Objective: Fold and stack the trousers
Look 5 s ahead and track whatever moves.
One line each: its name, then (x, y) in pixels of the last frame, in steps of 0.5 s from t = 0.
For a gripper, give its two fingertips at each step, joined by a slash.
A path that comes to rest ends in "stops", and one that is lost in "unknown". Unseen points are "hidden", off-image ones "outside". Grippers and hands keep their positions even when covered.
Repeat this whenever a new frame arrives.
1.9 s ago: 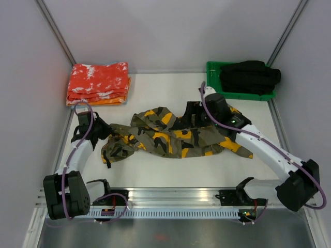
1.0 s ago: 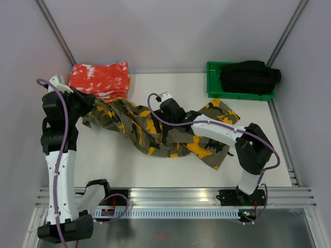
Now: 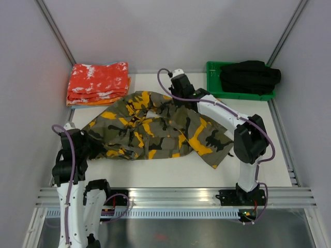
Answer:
camouflage trousers: (156, 130) (149, 131) (145, 133) (144, 133) (144, 133) (146, 130) (147, 127) (147, 126) (146, 129) stops
robot's left gripper: (103, 142)/(103, 142) (103, 157)/(113, 142) (89, 122)/(102, 110) (131, 135)/(144, 128) (136, 135)/(149, 129) (145, 144)/(159, 141) (168, 137)/(183, 137) (188, 136)/(202, 138) (200, 155)/(200, 155) (184, 169)/(184, 169) (183, 167)/(183, 167)
robot's right gripper: (177, 100)/(177, 100) (167, 100)/(181, 94) (211, 118)/(228, 122) (211, 130)/(223, 138) (213, 136)/(214, 137) (217, 121)/(217, 121) (219, 57)/(219, 57) (218, 89)/(232, 94) (223, 120)/(236, 129) (221, 124)/(233, 132) (220, 132)/(230, 137)

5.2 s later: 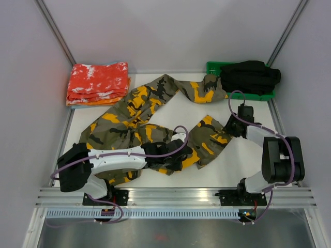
robot's left gripper: (182, 166)/(182, 166) (179, 163)/(179, 163) (178, 162)/(178, 162) (178, 162)/(178, 162) (177, 162)/(177, 162) (188, 155)/(188, 156) (179, 153)/(194, 159) (164, 142)/(179, 141) (172, 143)/(177, 142) (172, 145)/(172, 145) (171, 145)/(171, 145)
robot's right gripper: (223, 130)/(227, 132) (227, 133)/(227, 133) (224, 138)/(234, 146) (219, 134)/(227, 140) (222, 137)/(222, 137) (268, 120)/(268, 120) (258, 115)/(266, 129) (236, 111)/(250, 120) (211, 138)/(227, 142) (211, 145)/(223, 147) (225, 137)/(225, 137)

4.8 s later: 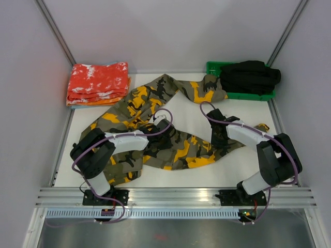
camouflage trousers: (148, 131) (150, 130) (152, 131) (152, 131) (152, 131) (153, 131) (154, 131) stops
robot's right gripper: (217, 148)/(217, 148) (234, 141)/(235, 142) (228, 131)/(243, 142) (242, 129)/(259, 135) (235, 133)/(251, 136) (247, 127)/(247, 127) (254, 131)/(267, 145) (241, 114)/(257, 124) (243, 127)/(253, 130) (245, 130)/(251, 131) (258, 126)/(258, 126)

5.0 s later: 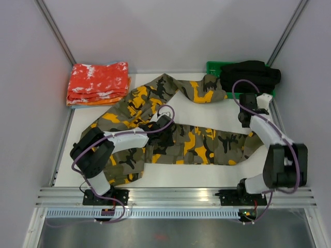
camouflage trousers: (155, 131) (160, 132) (163, 133) (163, 133) (163, 133) (163, 133) (162, 133) (160, 133) stops
robot's left gripper: (173, 144)/(173, 144) (176, 143)/(176, 143) (155, 132)/(164, 129) (106, 148)/(117, 133) (85, 155)/(91, 138) (84, 165)/(87, 148) (88, 151)/(88, 151) (66, 116)/(66, 116) (70, 99)/(74, 95) (74, 119)/(84, 108) (113, 143)/(113, 143)
robot's right gripper: (258, 126)/(258, 126) (271, 139)/(281, 154) (232, 116)/(244, 124) (208, 146)/(215, 148) (199, 141)/(213, 144) (199, 142)/(214, 145) (202, 145)/(217, 149) (205, 145)/(220, 149) (207, 145)/(222, 149) (204, 136)/(218, 138) (212, 151)/(212, 151)

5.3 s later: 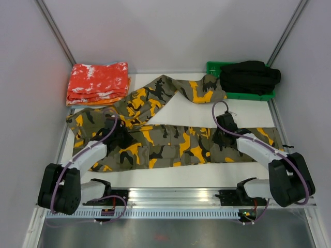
robot's left gripper: (136, 141)/(136, 141) (140, 144)/(140, 144) (134, 156)/(134, 156) (139, 134)/(139, 134) (153, 144)/(153, 144) (155, 149)/(155, 149) (156, 149)/(156, 149) (157, 147)/(157, 147) (156, 145)/(156, 145) (155, 145)/(155, 145) (154, 146)/(154, 146)
robot's right gripper: (214, 140)/(214, 140) (213, 143)/(213, 143) (219, 160)/(219, 160) (216, 132)/(216, 132) (233, 142)/(233, 142) (233, 147)/(233, 147) (236, 158)/(236, 158) (238, 141)/(238, 141) (253, 141)/(253, 141) (265, 148)/(265, 148) (271, 163)/(271, 163)

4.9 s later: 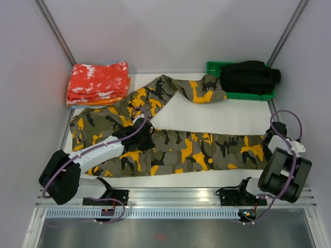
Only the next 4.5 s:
camouflage trousers: (160, 139) (160, 139) (160, 139) (160, 139) (160, 139) (161, 140) (162, 142) (163, 143) (164, 143) (167, 143)
robot's left gripper: (154, 145)/(154, 145) (151, 146)/(151, 146) (127, 127)/(141, 117) (117, 132)/(131, 122) (114, 134)/(127, 124) (111, 135)/(125, 124) (109, 132)/(123, 122) (110, 131)/(124, 121) (111, 133)/(125, 123) (112, 134)/(126, 124)
robot's right gripper: (271, 162)/(271, 162) (270, 166)/(270, 166) (243, 102)/(254, 114) (216, 89)/(229, 96) (217, 92)/(224, 95) (220, 87)/(220, 87) (245, 79)/(245, 79) (240, 101)/(240, 101) (251, 108)/(251, 108) (242, 97)/(258, 103)

